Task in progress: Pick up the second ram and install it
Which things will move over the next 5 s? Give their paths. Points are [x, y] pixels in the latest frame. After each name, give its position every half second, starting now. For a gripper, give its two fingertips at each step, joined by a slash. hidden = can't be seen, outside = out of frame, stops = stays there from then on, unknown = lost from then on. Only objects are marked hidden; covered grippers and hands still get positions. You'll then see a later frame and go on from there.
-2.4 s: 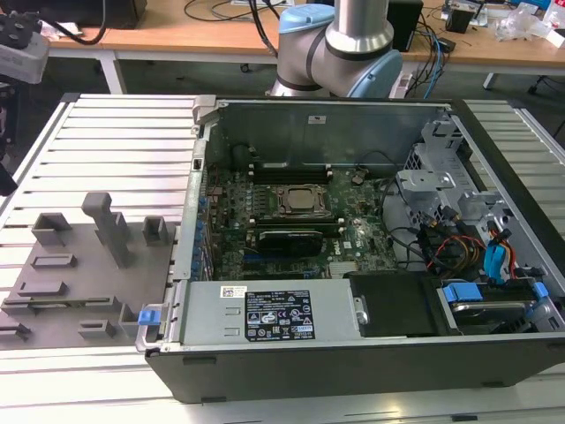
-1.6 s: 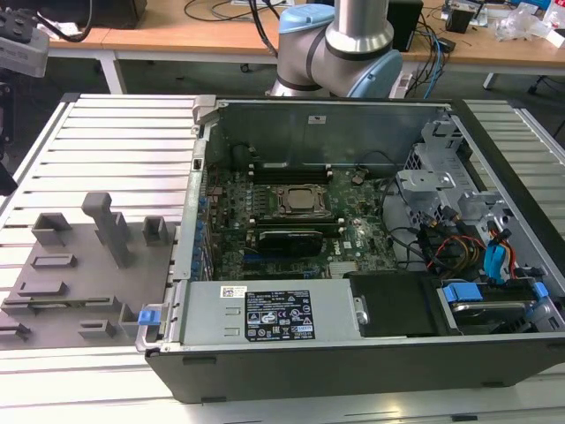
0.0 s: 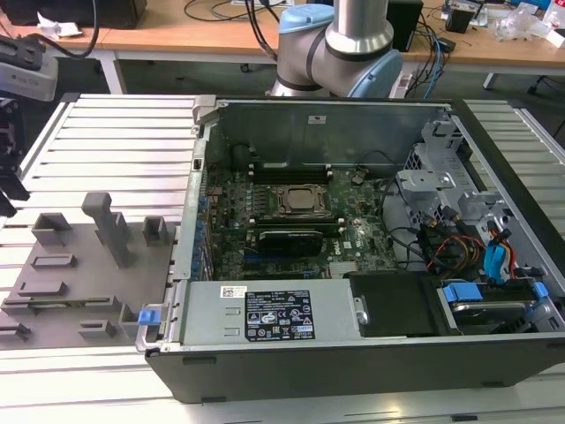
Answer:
black two-finger gripper: [11, 215]/[25, 197] [16, 221]/[30, 204] [21, 227]/[35, 210] [26, 233]/[40, 217] [29, 237]/[43, 221] [32, 240]/[45, 224] [34, 244]/[47, 228] [37, 247]/[50, 231] [40, 251]/[52, 235] [40, 259]/[53, 243] [37, 274]/[50, 257]

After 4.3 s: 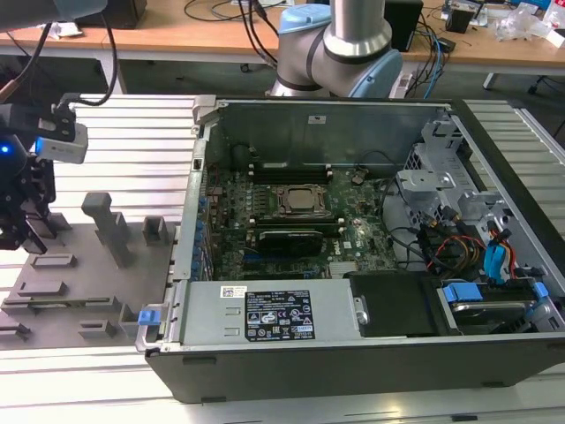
black two-finger gripper: [41, 253]/[54, 237] [38, 268]/[51, 251] [40, 282]/[52, 265] [44, 295]/[56, 277] [47, 298]/[57, 283] [51, 300]/[59, 288] [54, 303]/[61, 294] [58, 305]/[62, 299] [57, 304]/[61, 298] [55, 301]/[60, 296] [53, 299]/[58, 294]

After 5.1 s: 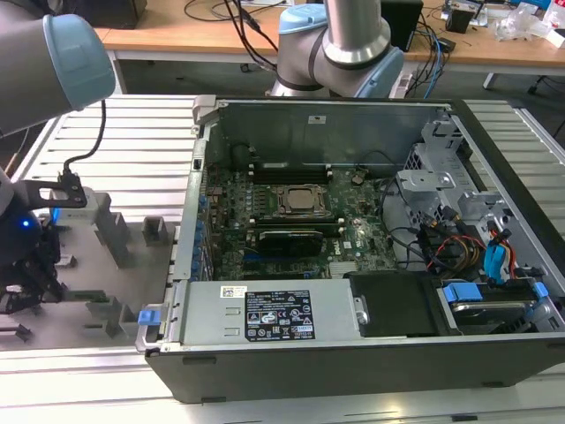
green RAM stick: [51, 296] [48, 290] [43, 283] [40, 277] [36, 271] [32, 264] [28, 256] [24, 246] [20, 237] [18, 217] [16, 190]
black two-finger gripper: [53, 299]/[57, 293] [50, 293]/[54, 287] [46, 285]/[50, 280] [42, 279]/[47, 274] [39, 273]/[43, 268] [35, 266]/[39, 261] [31, 258]/[35, 253] [27, 247]/[32, 242] [24, 239]/[28, 233] [22, 219]/[26, 213] [21, 192]/[26, 186]

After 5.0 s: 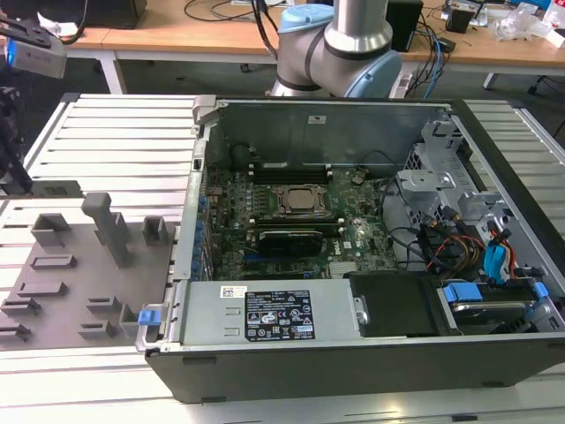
green RAM stick: [16, 190] [16, 177] [11, 159] [3, 138] [18, 138] [34, 138] [49, 138] [76, 138] [106, 138] [136, 138] [160, 138]
black two-finger gripper: [21, 192]/[26, 186] [20, 178]/[24, 172] [14, 160]/[19, 155] [5, 140]/[10, 135] [20, 140]/[25, 135] [35, 140]/[40, 135] [50, 140]/[54, 135] [77, 140]/[80, 135] [108, 140]/[111, 135] [138, 140]/[140, 135] [161, 140]/[163, 135]

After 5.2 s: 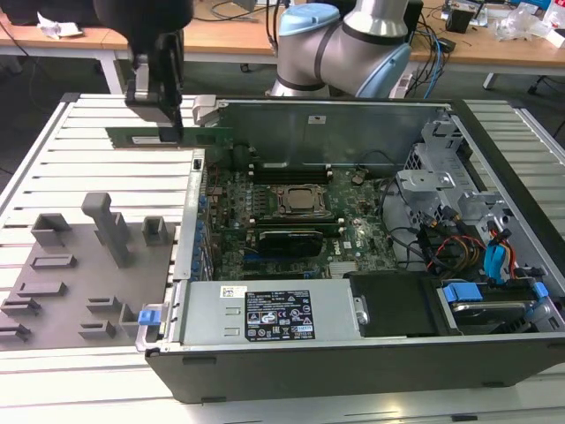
green RAM stick: [169, 138] [215, 138] [250, 138] [277, 138] [303, 138] [326, 138] [350, 138] [381, 138] [403, 138] [414, 138] [403, 140]
black two-finger gripper: [170, 140]/[172, 135] [217, 140]/[219, 135] [252, 140]/[253, 135] [281, 140]/[281, 135] [307, 140]/[307, 135] [330, 140]/[330, 135] [355, 140]/[354, 135] [386, 140]/[385, 135] [410, 140]/[408, 135] [421, 140]/[420, 135] [409, 142]/[407, 137]

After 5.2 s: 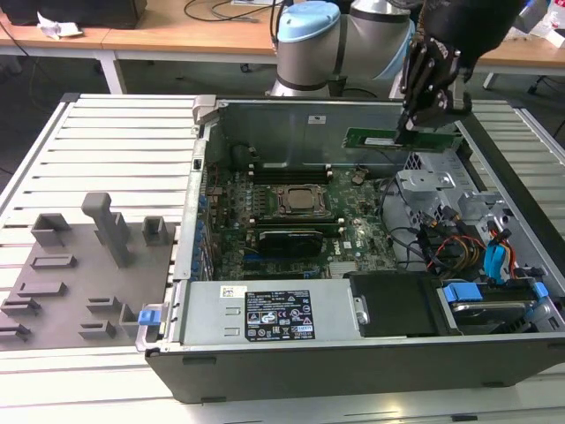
green RAM stick: [399, 140] [384, 145] [369, 150] [354, 155] [345, 161] [341, 164] [341, 164] [340, 165] [338, 166] [335, 167] [331, 169]
black two-finger gripper: [404, 142]/[403, 138] [389, 147]/[387, 143] [373, 152]/[372, 148] [357, 157]/[356, 153] [349, 162]/[348, 158] [344, 166]/[343, 162] [344, 166]/[343, 162] [344, 167]/[343, 162] [342, 168]/[341, 164] [339, 170]/[338, 166] [335, 171]/[335, 167]

